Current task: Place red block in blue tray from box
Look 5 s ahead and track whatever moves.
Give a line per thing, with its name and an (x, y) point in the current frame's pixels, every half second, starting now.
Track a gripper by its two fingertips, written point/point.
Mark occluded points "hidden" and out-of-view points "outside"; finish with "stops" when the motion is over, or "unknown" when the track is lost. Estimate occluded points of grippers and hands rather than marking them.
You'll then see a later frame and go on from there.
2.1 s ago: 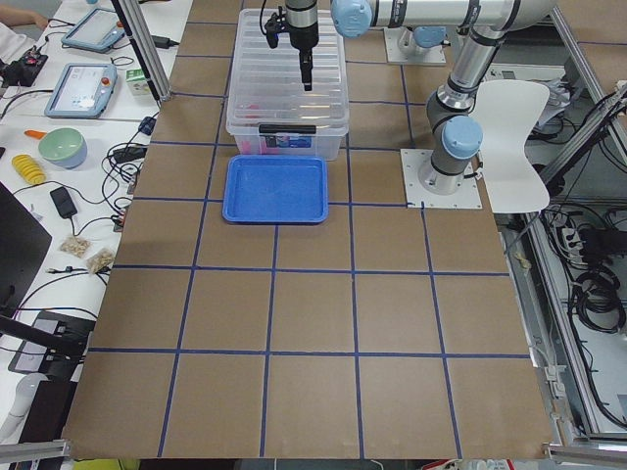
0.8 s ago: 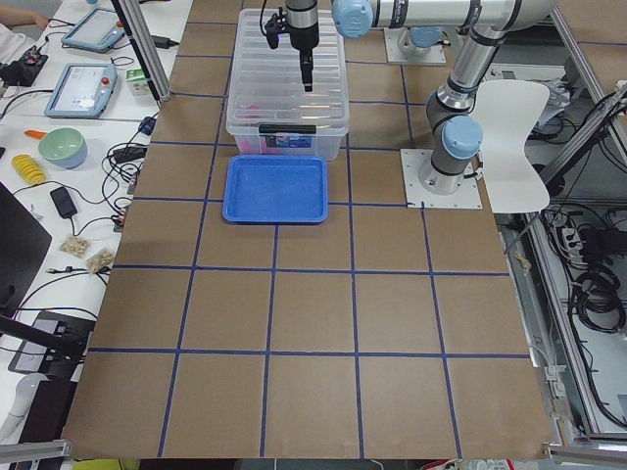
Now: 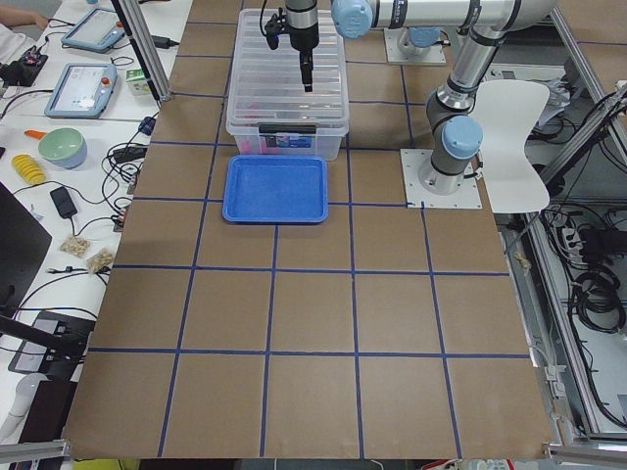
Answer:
clear plastic box lid: (289, 67) (289, 67) (289, 66) (290, 52) (290, 41) (291, 31) (292, 21) stops
robot's left gripper: (309, 93)/(309, 73) (309, 93)/(309, 73) (309, 93)/(309, 74) (309, 93)/(308, 74) (307, 94)/(308, 74) (302, 95)/(304, 75) (296, 102)/(297, 82) (289, 105)/(289, 88) (285, 117)/(285, 101) (287, 127)/(287, 111) (290, 133)/(290, 117)
robot's right gripper: (295, 13)/(296, 1) (292, 19)/(293, 8) (288, 18)/(289, 6) (287, 12)/outside (288, 5)/outside outside outside outside outside outside outside

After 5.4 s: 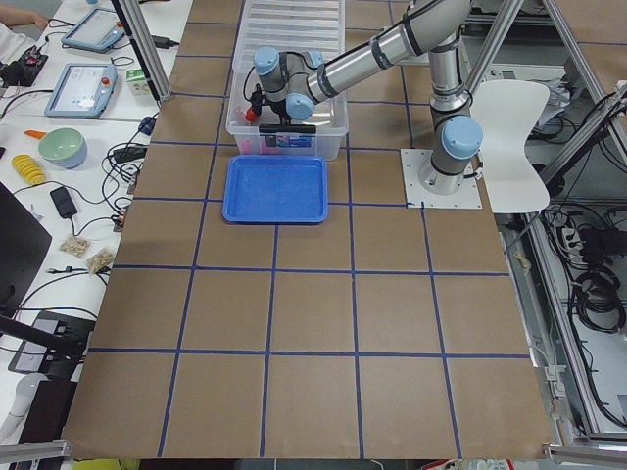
red block: hidden hidden hidden hidden (270, 113) (269, 137) (268, 160) (270, 178) (274, 183) (274, 186) (273, 189)
robot's left gripper: (291, 137)/(291, 121) (292, 140)/(291, 127) (288, 138)/(287, 131) (279, 125)/(279, 118) (270, 114)/(269, 106) (262, 133)/(262, 125) (267, 168)/(267, 159) (275, 187)/(275, 178) (280, 191)/(281, 183) stops

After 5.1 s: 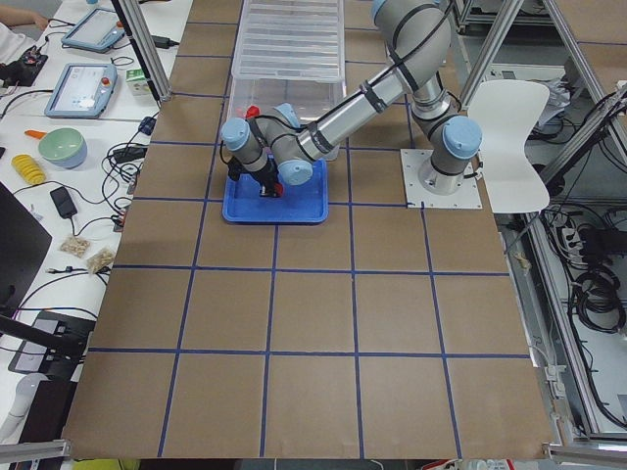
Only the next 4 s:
clear plastic box lid: (292, 23) (291, 31) (290, 38) (290, 48) (289, 57) (289, 67) stops
robot's left gripper: (278, 196)/(280, 188) (276, 199)/(278, 187) (269, 196)/(273, 174) (265, 164)/(270, 141) (275, 108)/(277, 87) (292, 84)/(293, 65) (300, 86)/(300, 66) stops
robot's right gripper: outside outside (295, 2)/outside (293, 8)/outside (292, 12)/outside outside outside outside outside

